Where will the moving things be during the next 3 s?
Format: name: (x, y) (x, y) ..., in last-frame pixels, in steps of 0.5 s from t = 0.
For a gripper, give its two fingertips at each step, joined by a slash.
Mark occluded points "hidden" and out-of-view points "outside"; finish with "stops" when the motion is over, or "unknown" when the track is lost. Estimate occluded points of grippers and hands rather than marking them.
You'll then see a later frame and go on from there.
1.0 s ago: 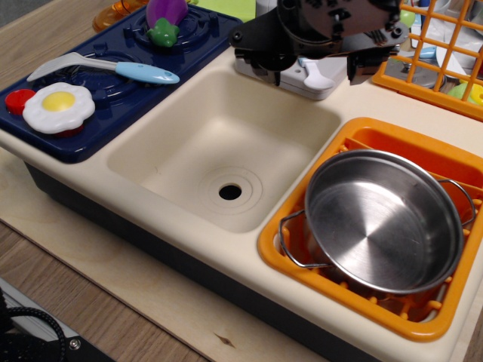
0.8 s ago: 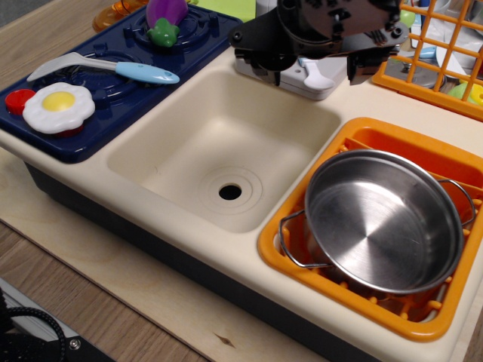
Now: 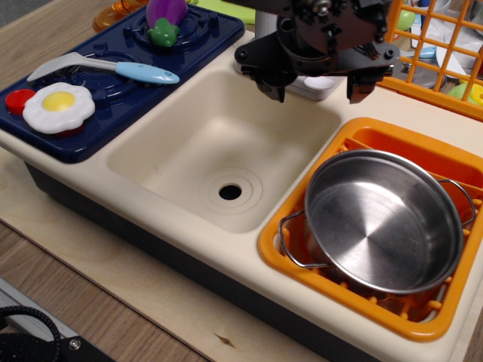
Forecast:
white spoon with light blue handle: (307, 64) (306, 64) (305, 63) (312, 72) (340, 75) (344, 151) (349, 226)
black robot gripper: (280, 102)/(352, 103) (283, 97)/(343, 98) (287, 94)/(329, 94) (300, 109)/(336, 108) (330, 124)/(370, 122) (331, 189)/(379, 187) (332, 253)/(389, 253)

